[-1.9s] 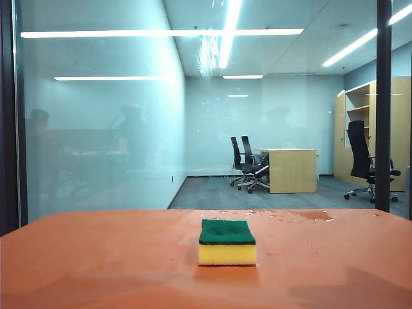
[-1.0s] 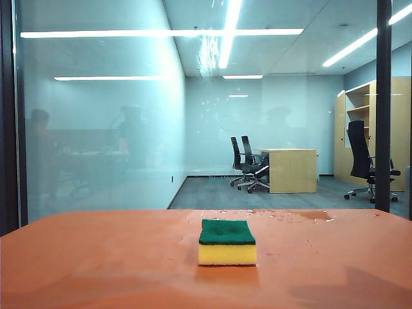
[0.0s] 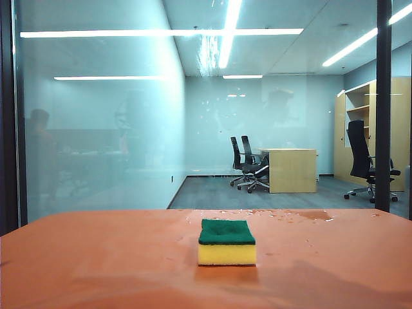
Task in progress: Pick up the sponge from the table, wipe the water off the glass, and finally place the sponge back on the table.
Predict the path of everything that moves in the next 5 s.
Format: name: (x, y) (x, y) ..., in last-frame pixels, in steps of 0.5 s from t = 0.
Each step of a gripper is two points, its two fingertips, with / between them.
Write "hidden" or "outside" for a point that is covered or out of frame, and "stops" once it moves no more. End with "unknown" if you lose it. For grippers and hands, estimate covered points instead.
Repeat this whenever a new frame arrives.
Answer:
green and yellow sponge: (227, 242) (227, 242) (227, 242) (227, 242) (227, 242) (227, 242) (225, 242) (223, 237) (218, 206) (221, 155) (231, 116)
robot's left gripper: outside outside outside/(5, 103) outside/(7, 104) outside/(7, 104) outside/(7, 104) outside/(6, 114) outside/(6, 122) outside/(6, 123) stops
robot's right gripper: outside (342, 60)/(366, 85) (259, 119)/(286, 150) (207, 171)/(237, 200) (213, 216)/(245, 242) (205, 225)/(236, 250) (212, 243)/(216, 247) (213, 238)/(215, 239) (208, 199)/(209, 200) (212, 144)/(213, 144) (228, 105)/(229, 105)

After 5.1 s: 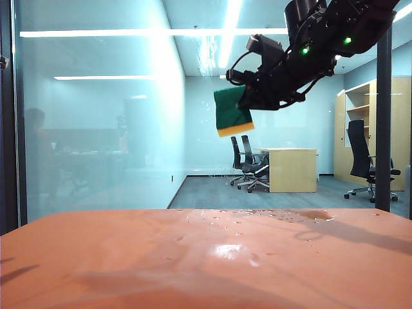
green and yellow sponge: (233, 111) (233, 99) (227, 97) (218, 106) (213, 148) (207, 125) (204, 98) (200, 97) (205, 136) (207, 99) (206, 90)
robot's right gripper: (228, 99)/(229, 100) (229, 88)/(229, 88) (222, 81)/(223, 81) (213, 97)/(214, 97) (209, 144)/(210, 144) (203, 117)/(204, 117) (203, 72)/(203, 72) (193, 97)/(194, 97) (199, 133)/(200, 132) (202, 86)/(203, 86) (206, 60)/(207, 60)

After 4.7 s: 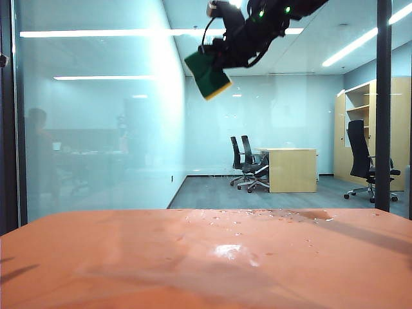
green and yellow sponge: (208, 73) (205, 107) (202, 139) (208, 140) (219, 109) (230, 80) (241, 51) (275, 50) (304, 91) (301, 136) (272, 178)
robot's right gripper: (204, 58)/(205, 58) (203, 82)/(204, 82) (198, 134)/(199, 134) (204, 134)/(205, 134) (210, 73)/(211, 72) (215, 62)/(216, 62) (230, 39)/(231, 39) (272, 41)/(273, 41) (311, 64)/(312, 64) (301, 124)/(302, 124) (260, 155)/(262, 156)

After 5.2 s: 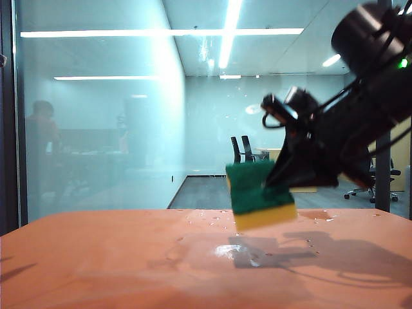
green and yellow sponge: (261, 194) (259, 217) (257, 239) (254, 248) stops
robot's left gripper: outside/(1, 121) outside/(1, 122) outside/(1, 122) outside/(1, 122) outside outside outside outside outside outside outside
robot's right gripper: (248, 181)/(249, 182) (236, 227)/(238, 229) (220, 213)/(253, 242) (228, 194)/(266, 225) (325, 91)/(352, 107) outside outside outside outside outside outside

